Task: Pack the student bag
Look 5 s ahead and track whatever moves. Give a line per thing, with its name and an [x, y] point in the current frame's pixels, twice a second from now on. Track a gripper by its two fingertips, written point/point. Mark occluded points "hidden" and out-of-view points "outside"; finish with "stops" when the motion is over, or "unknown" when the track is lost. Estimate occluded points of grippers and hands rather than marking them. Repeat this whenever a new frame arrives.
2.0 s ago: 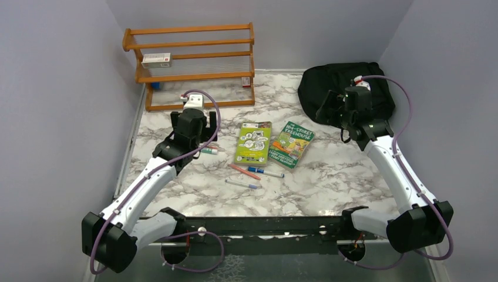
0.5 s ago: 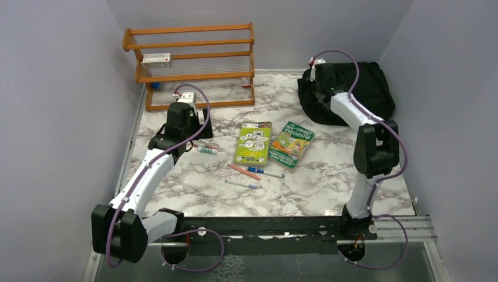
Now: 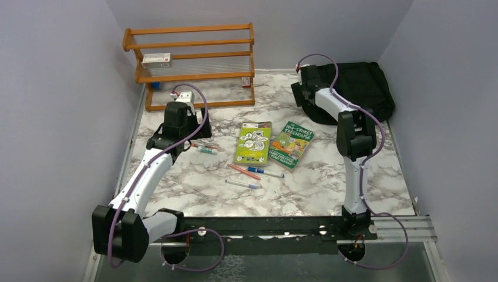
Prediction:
black backpack: [347, 93] [352, 94] [344, 109] [334, 120] [325, 128] [320, 134] [314, 140] stops
robot's left gripper: [188, 128]/[210, 127] [188, 129]/[210, 127] [189, 128]/[210, 126] [198, 125]/[218, 125] [204, 124]/[223, 124] [219, 129]/[237, 130] [232, 104]/[250, 104] [260, 110]/[277, 113] [261, 121]/[277, 124] [274, 128]/[276, 129] [280, 135]/[280, 135]
robot's right gripper: [302, 102]/[317, 97] [318, 93]/[319, 93] [320, 99]/[321, 98] [318, 116]/[319, 116] [289, 135]/[298, 132] [302, 129]/[315, 129] [295, 115]/[306, 117] [298, 117]/[310, 119] [314, 122]/[327, 125] [305, 129]/[317, 132] [302, 120]/[313, 125]

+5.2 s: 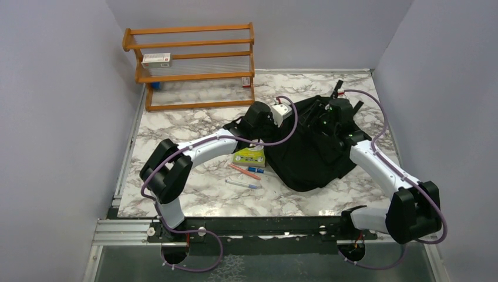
black backpack: [311, 143] [311, 144] [312, 144] [312, 144] [312, 144] [312, 144] [312, 144] [312, 144] [311, 147] [311, 152] [310, 155]
robot's left gripper: [281, 136]/[281, 136] [281, 136]/[281, 136] [280, 136]/[280, 136] [280, 137]/[280, 137] [280, 137]/[280, 137] [280, 137]/[280, 137] [280, 138]/[280, 138] [278, 133]/[279, 133] [271, 122]/[278, 127] [266, 108]/[274, 111] [272, 119]/[279, 120]
robot's right gripper: [298, 118]/[308, 123] [291, 115]/[299, 119] [290, 119]/[299, 116] [287, 116]/[293, 113] [287, 121]/[294, 116] [286, 124]/[292, 119] [287, 122]/[288, 122] [290, 119]/[290, 118] [289, 123]/[290, 123] [283, 132]/[283, 131] [283, 134]/[283, 134]

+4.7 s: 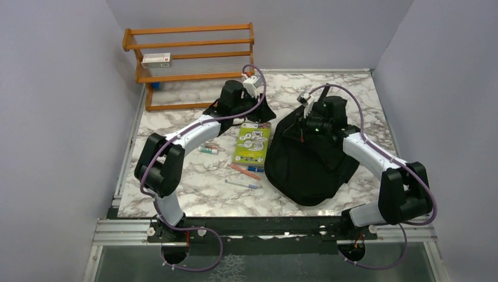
black backpack: [310, 154] [310, 155] [311, 155] [313, 152] [314, 149] [315, 148] [316, 147] [319, 146] [319, 149] stops
robot's left gripper: [268, 113]/[275, 115] [276, 122]/[282, 124] [283, 129]/[287, 129] [286, 124]/[286, 124] [287, 111]/[287, 111] [283, 117]/[283, 117] [285, 115]/[285, 115] [291, 114]/[293, 115] [263, 115]/[273, 119] [274, 136]/[286, 141] [273, 147]/[286, 150]
robot's right gripper: [283, 134]/[283, 133] [283, 135]/[283, 134] [283, 136]/[284, 136] [283, 138]/[284, 138] [276, 146]/[276, 145] [290, 144]/[291, 144] [294, 143]/[295, 142] [295, 140]/[295, 140] [290, 140]/[290, 140] stops

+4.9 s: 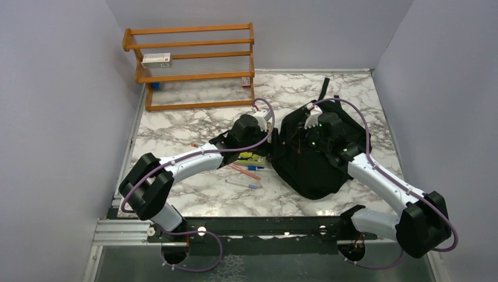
robot's left gripper: [272, 147]/[285, 150] [278, 149]/[285, 151] [281, 155]/[281, 155] [279, 155]/[279, 155] [274, 154]/[274, 154] [274, 158]/[274, 158] [272, 158]/[277, 160] [266, 149]/[273, 150] [263, 149]/[270, 151] stops
robot's right gripper: [288, 142]/[288, 141] [288, 142]/[288, 142] [288, 137]/[288, 137] [286, 126]/[287, 125] [287, 122]/[287, 122] [293, 117]/[304, 116] [285, 145]/[296, 144] [279, 157]/[286, 157] [274, 159]/[280, 159] [273, 162]/[276, 162] [280, 156]/[280, 156]

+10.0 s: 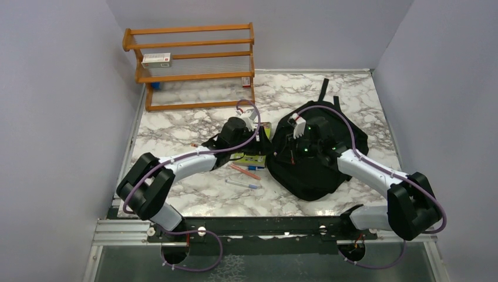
black backpack: [316, 151] [316, 151] [316, 149] [316, 144] [317, 138] [315, 136] [316, 137] [317, 137] [317, 137] [314, 137] [311, 137]
lime green book: [252, 143] [252, 143] [252, 143] [250, 139] [247, 131] [247, 129] [246, 129] stops
white marker with blue cap: [265, 170] [265, 170] [265, 170] [263, 165] [262, 155] [261, 153] [261, 153] [261, 153] [261, 153] [260, 151] [258, 150]
robot's left gripper: [264, 148]/[275, 148] [271, 145]/[280, 146] [278, 140]/[278, 140] [279, 126]/[279, 126] [284, 107]/[284, 107] [264, 111]/[274, 111] [260, 130]/[272, 128] [268, 136]/[277, 134] [270, 142]/[278, 140] [277, 142]/[277, 142] [264, 130]/[264, 130]

